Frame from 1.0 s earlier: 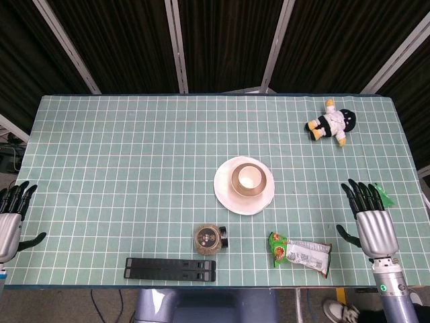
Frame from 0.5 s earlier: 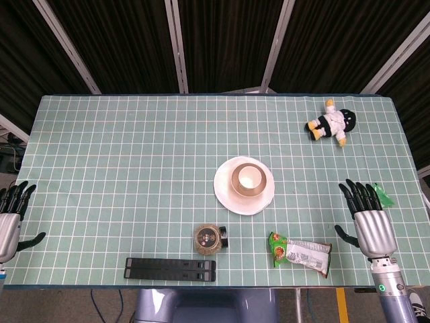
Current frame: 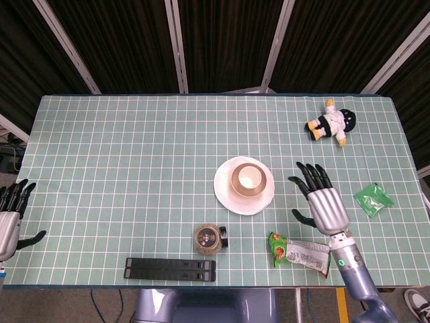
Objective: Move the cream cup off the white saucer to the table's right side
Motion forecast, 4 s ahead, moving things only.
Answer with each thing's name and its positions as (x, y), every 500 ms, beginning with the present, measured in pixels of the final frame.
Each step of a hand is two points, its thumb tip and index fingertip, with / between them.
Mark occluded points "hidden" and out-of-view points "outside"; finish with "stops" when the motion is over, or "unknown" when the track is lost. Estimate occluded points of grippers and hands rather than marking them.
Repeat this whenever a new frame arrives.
cream cup: (249, 178) (249, 178) (249, 178) (249, 178) (249, 177) (290, 164) (318, 176) (325, 185) (327, 190)
right robot hand: (293, 210)/(289, 178) (257, 201)/(255, 183) (252, 194)/(251, 182) (249, 190)/(249, 185) (253, 185)/(252, 182) (296, 171)/(295, 168) (323, 180)/(322, 177) (331, 191)/(329, 188) (332, 201)/(334, 180)

